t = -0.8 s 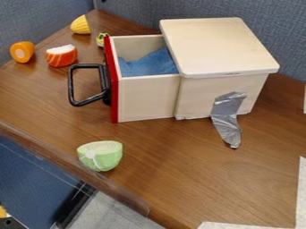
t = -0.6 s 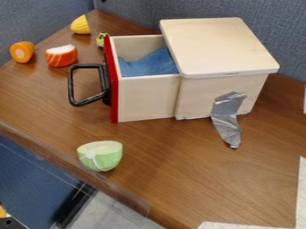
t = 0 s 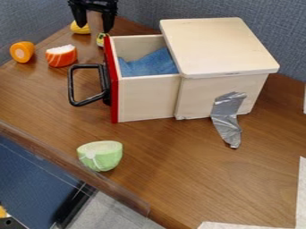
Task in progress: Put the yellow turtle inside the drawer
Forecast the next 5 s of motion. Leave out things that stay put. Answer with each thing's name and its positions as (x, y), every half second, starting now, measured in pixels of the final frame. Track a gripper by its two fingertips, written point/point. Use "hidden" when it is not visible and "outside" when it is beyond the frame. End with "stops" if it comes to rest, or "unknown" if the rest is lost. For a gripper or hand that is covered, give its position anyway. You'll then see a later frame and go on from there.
yellow toy turtle: (103, 40) (103, 40) (103, 40) (99, 41) (95, 41) (91, 37) (89, 9) (111, 1) (121, 21) (129, 33) (137, 44)
black robot gripper: (82, 27)/(107, 33) (86, 34)/(112, 38) (86, 35)/(113, 38) (85, 37)/(109, 38) (83, 41)/(104, 42) (82, 41)/(100, 42) (80, 11)/(99, 12) outside (113, 22)/(132, 25) (121, 35)/(141, 37) (129, 47)/(149, 50)

